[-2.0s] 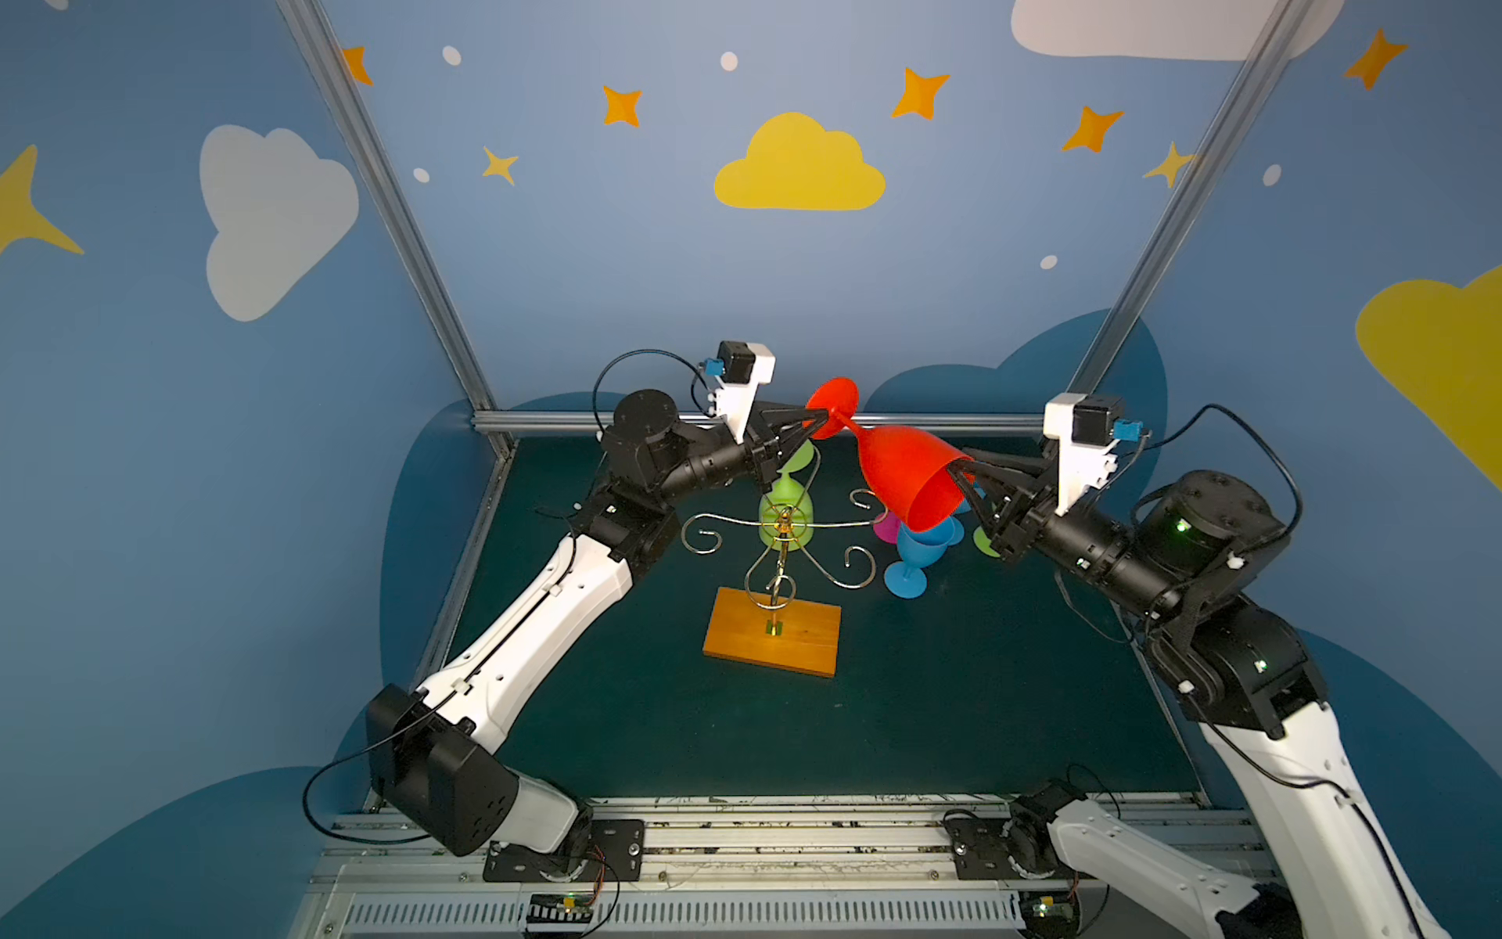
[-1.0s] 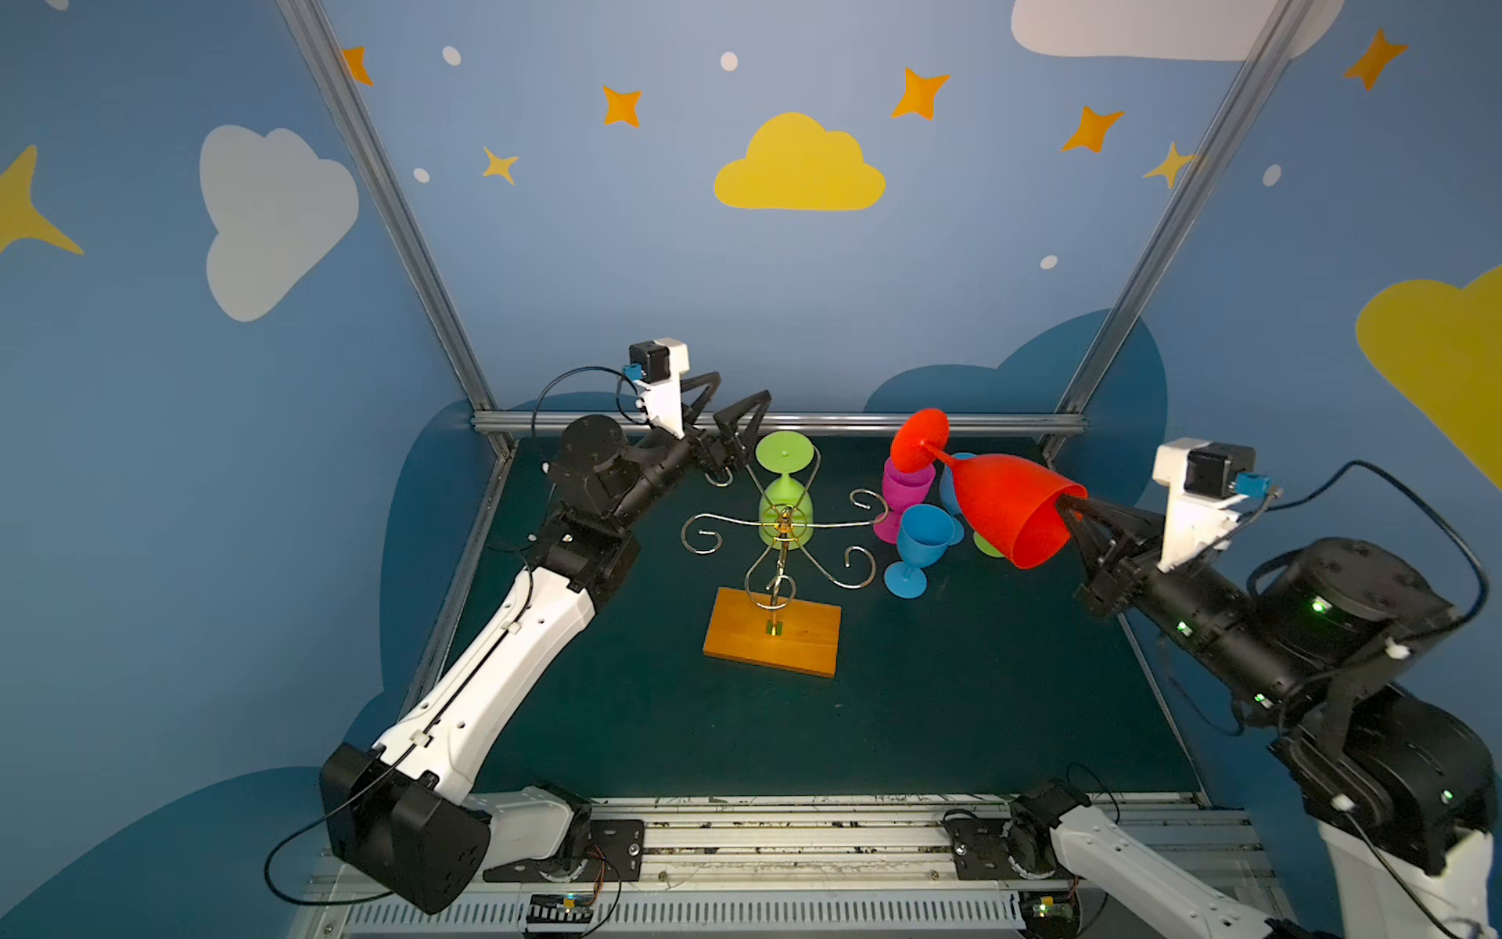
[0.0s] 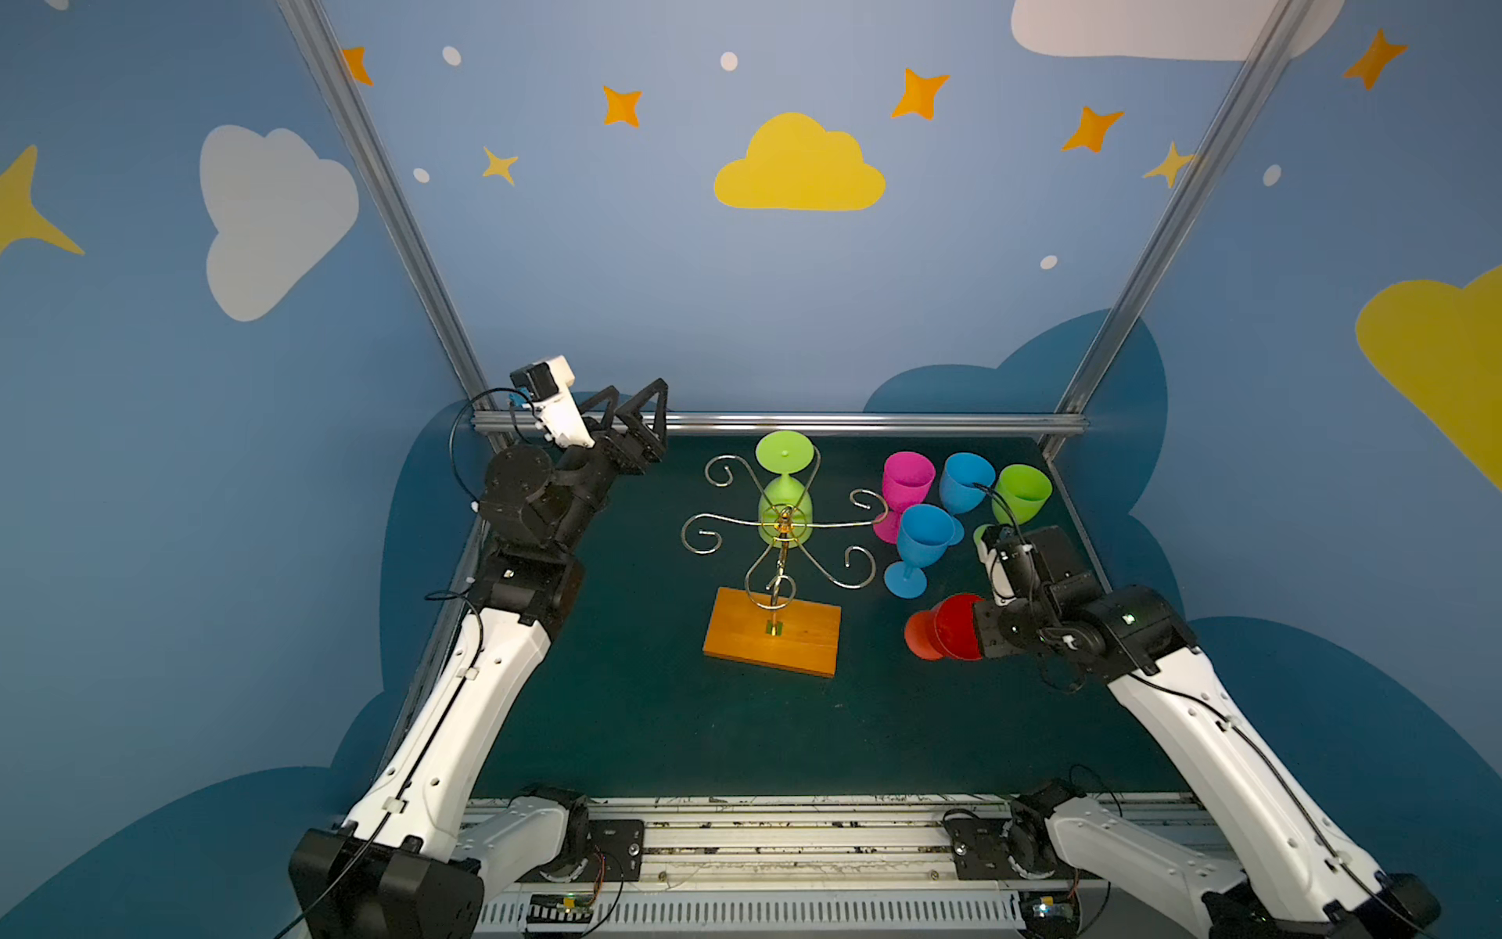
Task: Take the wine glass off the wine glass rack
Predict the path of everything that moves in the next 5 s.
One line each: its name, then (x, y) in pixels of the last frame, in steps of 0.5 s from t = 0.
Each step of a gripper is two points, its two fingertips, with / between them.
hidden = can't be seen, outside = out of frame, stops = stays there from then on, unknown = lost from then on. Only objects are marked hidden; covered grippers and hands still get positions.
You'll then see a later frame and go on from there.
red wine glass: (946, 629) (929, 613) stops
robot's left gripper: (616, 388)/(660, 383) (605, 410)/(648, 401) (599, 414)/(641, 405) (596, 424)/(637, 411) (606, 421)/(638, 405) (671, 403)/(689, 390) (740, 420)/(757, 410) (764, 437)/(782, 430) (769, 440)/(781, 437) (774, 440)/(779, 439) (781, 434)/(781, 434)
robot's right gripper: (991, 619)/(992, 619) (969, 602)/(969, 602) (961, 603)/(962, 603) (954, 602)/(962, 601) (947, 578)/(973, 577) (966, 554)/(1008, 554) (965, 556)/(1010, 556) (969, 560)/(1015, 560) stops

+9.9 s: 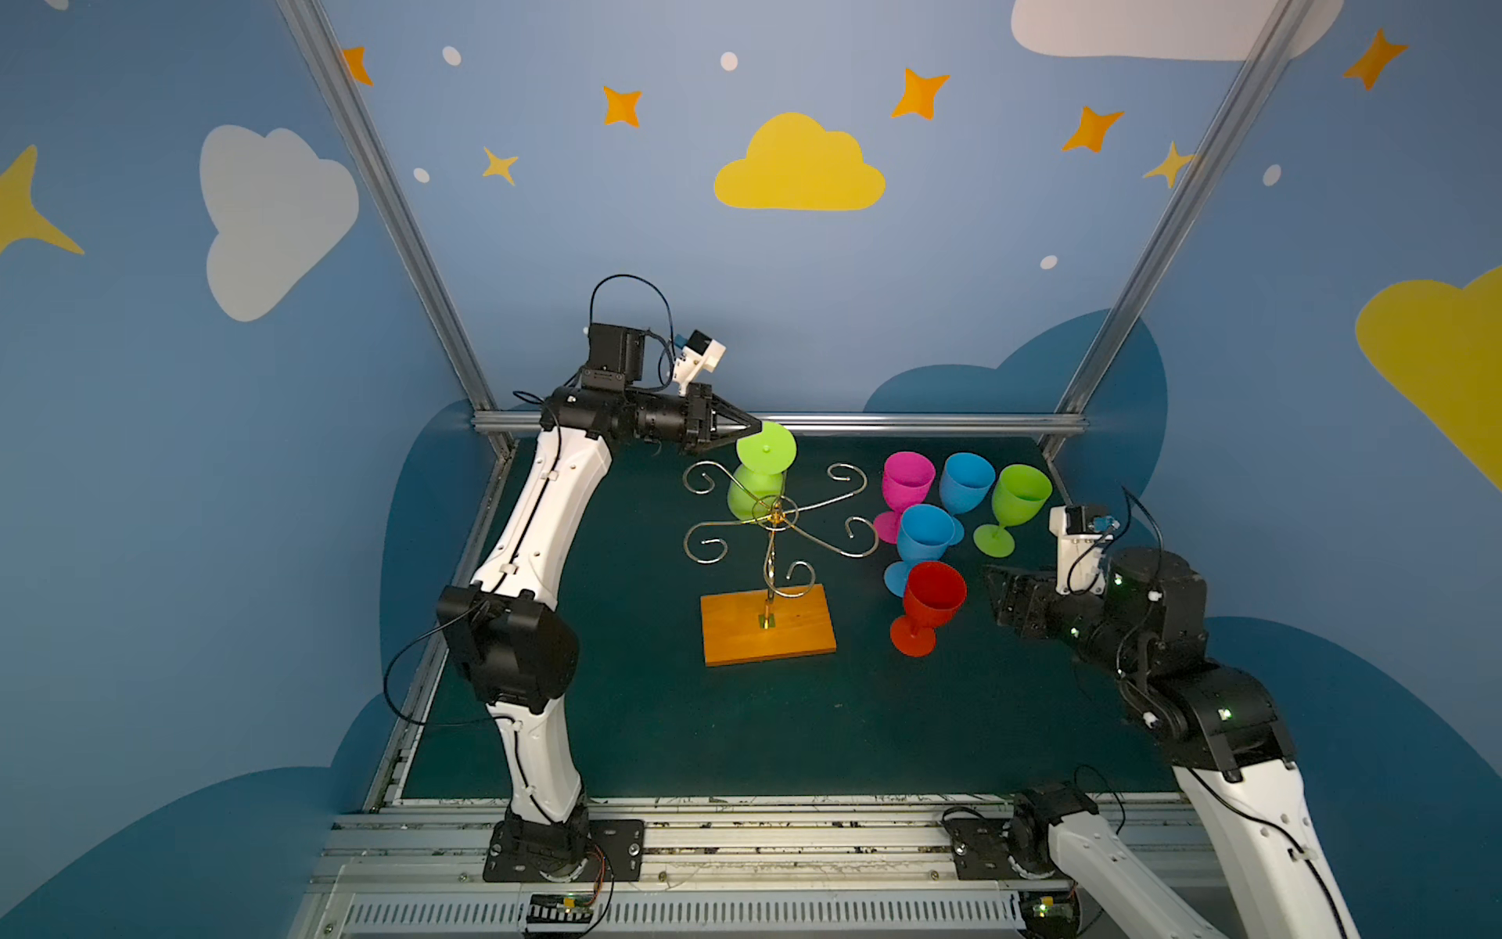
green wine glass: (760, 472) (753, 467) (746, 460) (740, 454) (736, 423) (759, 381) (819, 355) (852, 384) (873, 404) (868, 404) (887, 408)
robot's left gripper: (758, 426)/(758, 426) (750, 423)/(750, 423) (743, 415)/(743, 415) (737, 415)/(737, 415) (728, 387)/(729, 387) (730, 332)/(730, 332) (794, 305)/(794, 305) (837, 334)/(837, 334) (853, 347)/(853, 347) stops
robot's right gripper: (986, 569)/(1037, 569) (986, 569)/(1037, 569) (986, 568)/(1037, 569) (988, 569)/(1038, 570) (991, 571)/(1042, 572) (984, 556)/(1034, 551) (939, 475)/(982, 443) (910, 459)/(947, 402) (874, 445)/(906, 385) (854, 450)/(879, 397) (868, 455)/(898, 412)

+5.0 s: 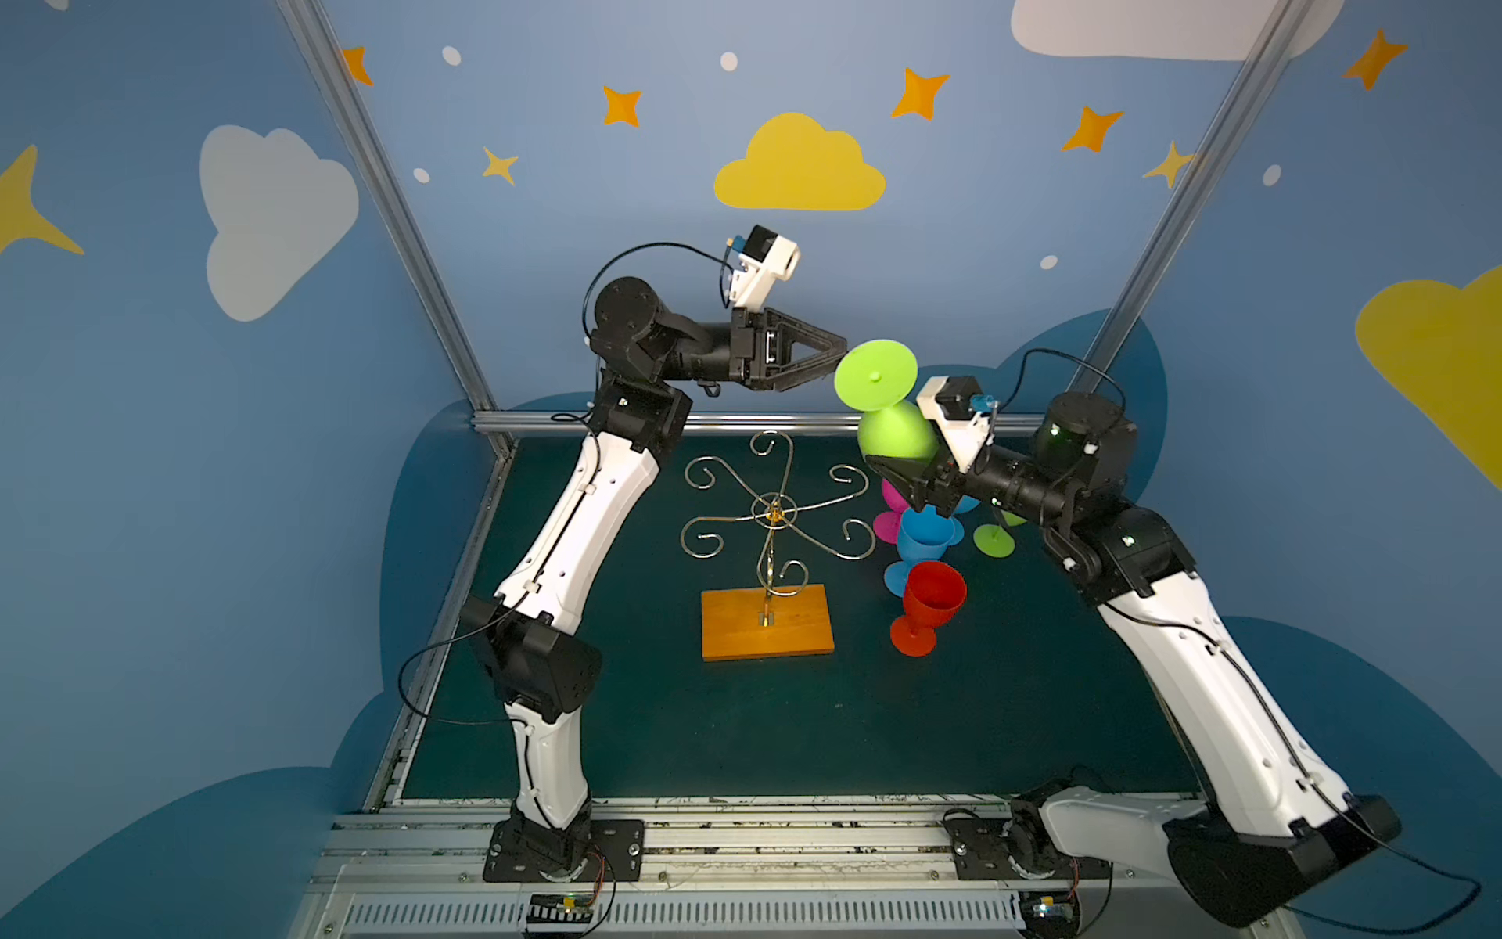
green wine glass: (887, 408) (950, 448) (928, 470) (903, 482) (899, 485) (900, 478) (896, 465) (894, 460) (893, 456) (906, 455) (889, 561)
robot's left gripper: (846, 355)/(842, 346) (820, 376)/(833, 399) (841, 392)/(854, 428) (853, 399)/(863, 431) (859, 414)/(861, 418) (836, 412)/(837, 412) (808, 414)/(808, 414) (811, 414)/(811, 414) (808, 414)/(808, 414) (702, 386)/(756, 414) (578, 409)/(637, 408)
robot's right gripper: (868, 455)/(898, 412) (925, 485)/(965, 457) (906, 506)/(943, 483) (883, 524)/(917, 499) (877, 525)/(911, 503) (890, 515)/(932, 481) (966, 519)/(1012, 475) (936, 484)/(978, 457) (939, 450)/(939, 450) (954, 450)/(954, 450) (935, 539)/(936, 538)

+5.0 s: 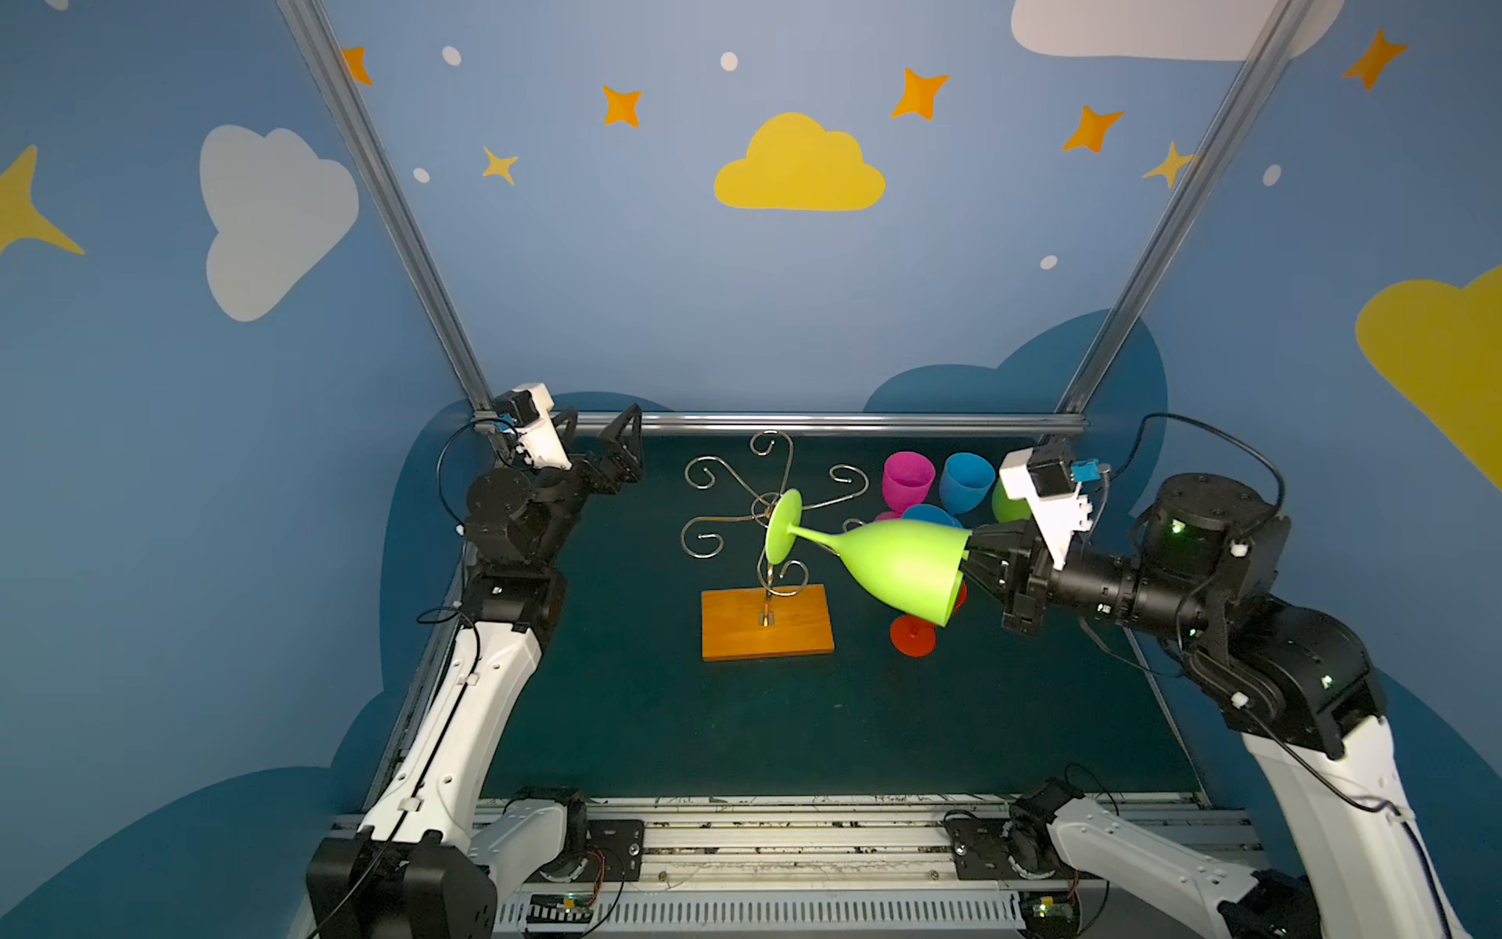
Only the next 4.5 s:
green wine glass: (889, 561) (887, 681) stops
robot's left gripper: (578, 409)/(637, 408) (558, 417)/(616, 411) (548, 429)/(605, 421) (540, 432)/(596, 422) (537, 432)/(593, 420) (541, 435)/(598, 426) (562, 509)/(622, 506) (568, 578)/(624, 573) (573, 584)/(629, 582) (577, 566)/(631, 565)
robot's right gripper: (935, 538)/(936, 538) (927, 662)/(927, 662) (934, 683)/(935, 682) (920, 684)/(921, 684) (897, 668)/(928, 660) (955, 606)/(1013, 598) (989, 556)/(1043, 567) (985, 565)/(1036, 578) (964, 581)/(1012, 588) (967, 574)/(1015, 583)

